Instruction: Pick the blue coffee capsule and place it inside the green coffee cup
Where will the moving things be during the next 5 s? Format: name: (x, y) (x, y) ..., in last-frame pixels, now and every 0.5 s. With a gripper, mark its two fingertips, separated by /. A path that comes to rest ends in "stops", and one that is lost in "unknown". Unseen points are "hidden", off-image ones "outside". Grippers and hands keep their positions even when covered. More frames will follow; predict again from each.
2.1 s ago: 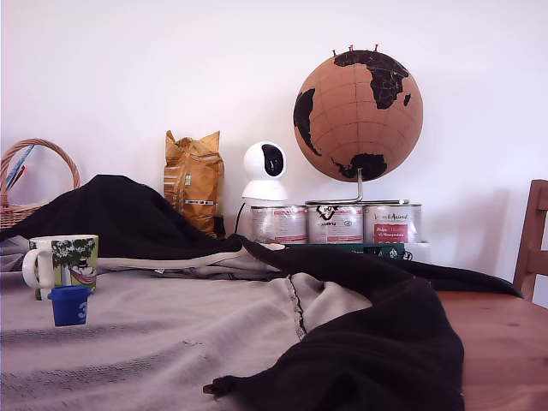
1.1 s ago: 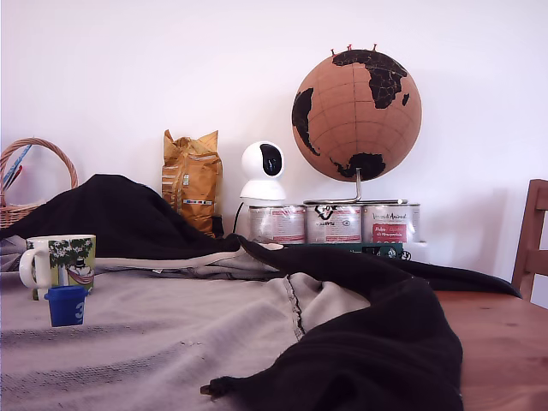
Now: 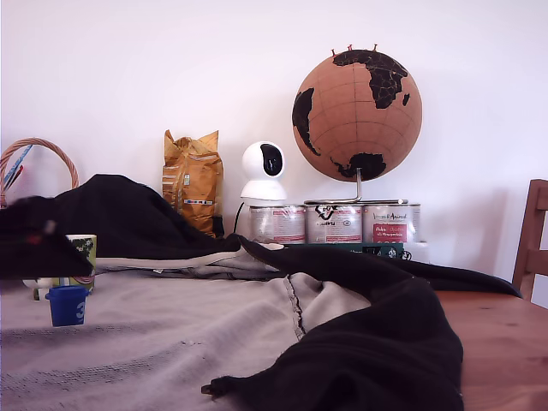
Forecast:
blue coffee capsule: (68, 306) (71, 305) (130, 195) (169, 278) (165, 278) (165, 278) (165, 278) (165, 278) (165, 278) (168, 278) (177, 278)
black robot gripper: (91, 273)/(93, 266) (92, 305)/(84, 295) (134, 194)/(133, 186) (73, 188)/(74, 183) (128, 186)/(134, 184) (137, 184)/(166, 175) (148, 244)/(191, 230) (152, 260)/(189, 249) (152, 274)/(187, 264) (154, 284)/(183, 276) (165, 277)/(184, 271)

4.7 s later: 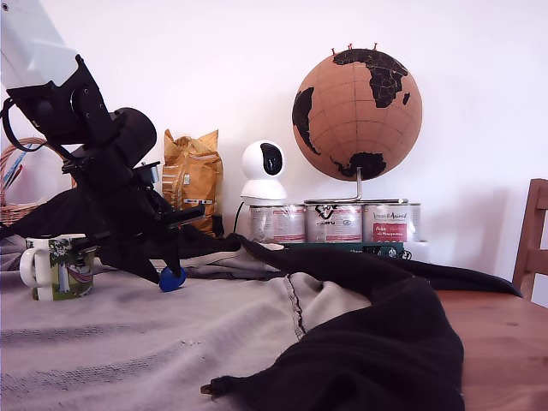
blue coffee capsule: (172, 278) (181, 277) (174, 277) (174, 277) (176, 277) (177, 265) (173, 228) (170, 191) (112, 198) (77, 203) hidden
black robot gripper: (158, 283)/(178, 276) (169, 274)/(188, 267) (158, 255)/(191, 248) (158, 261)/(192, 256) (162, 279)/(187, 275) (166, 276)/(185, 273) (164, 237)/(180, 234) (161, 198)/(176, 195) (100, 204)/(118, 204) (70, 205)/(91, 204) (88, 196)/(110, 191)

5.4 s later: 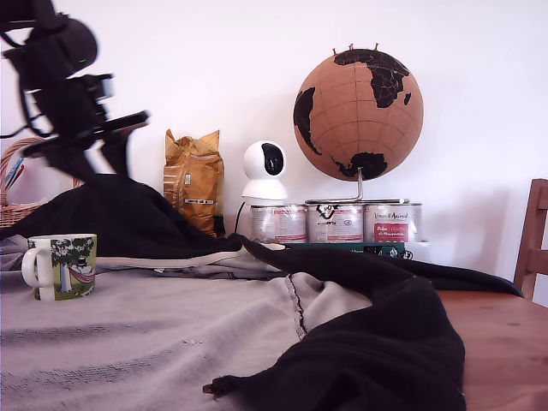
black robot gripper: (102, 189)/(126, 181) (245, 152)/(250, 149) (297, 139)/(301, 135) (319, 177)/(326, 173) (310, 231)/(324, 226) (307, 251)/(328, 244) (304, 271)/(331, 261) (323, 264)/(340, 256) (328, 264)/(343, 257) (328, 266)/(349, 258) (332, 268)/(354, 261)

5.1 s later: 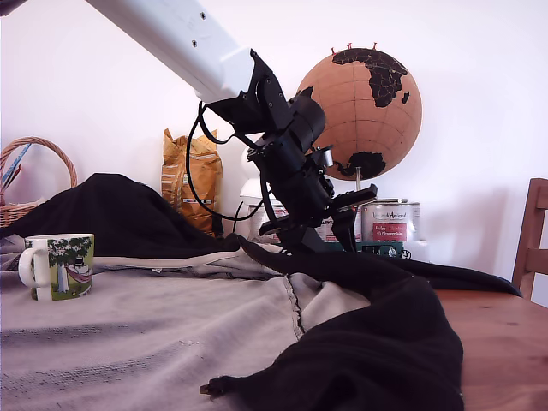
black robot gripper: (332, 269)/(355, 261) (329, 270)/(352, 265) (333, 269)/(354, 268) (342, 271)/(358, 273) (337, 276)/(346, 280) (339, 275)/(345, 278) (344, 248)/(348, 249) (354, 204)/(361, 202) (345, 232)/(366, 233) (330, 275)/(365, 276) (317, 280)/(353, 285)

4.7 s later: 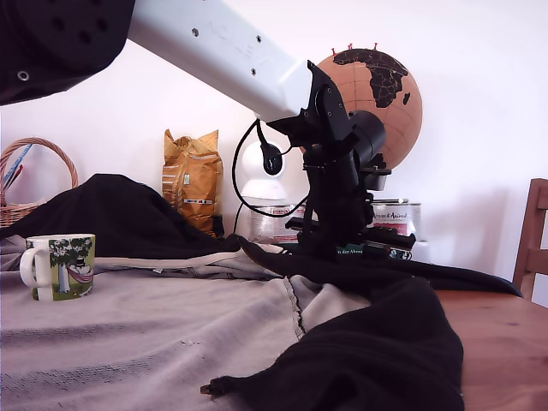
blue coffee capsule: hidden hidden hidden hidden (333, 234) (319, 205) (306, 178) (294, 170) (283, 162) (237, 144) (187, 128)
black robot gripper: (328, 282)/(364, 284) (309, 279)/(345, 286) (308, 280)/(336, 287) (313, 282)/(332, 287) (322, 234)/(342, 241) (308, 205)/(327, 211) (296, 180)/(316, 184) (284, 172)/(304, 175) (273, 164)/(292, 167) (227, 146)/(246, 149) (177, 130)/(196, 134)

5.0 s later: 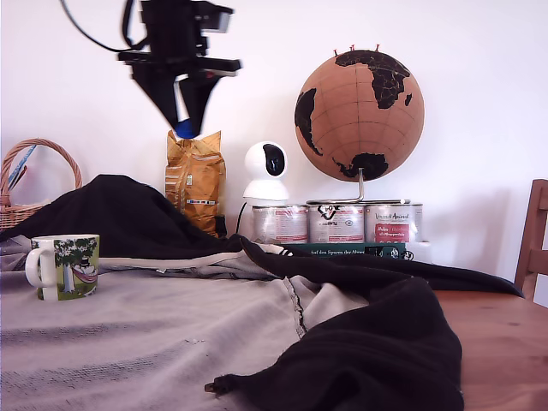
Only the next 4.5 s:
blue coffee capsule: (187, 128) (113, 152) (79, 176) (70, 196) (68, 205) hidden hidden hidden hidden hidden
black robot gripper: (177, 130)/(196, 134) (102, 153)/(123, 157) (68, 177)/(88, 180) (58, 197)/(80, 200) (56, 206)/(79, 209) (47, 208)/(81, 211) (54, 144)/(74, 146) (47, 55)/(53, 51) (9, 16)/(15, 11) outside

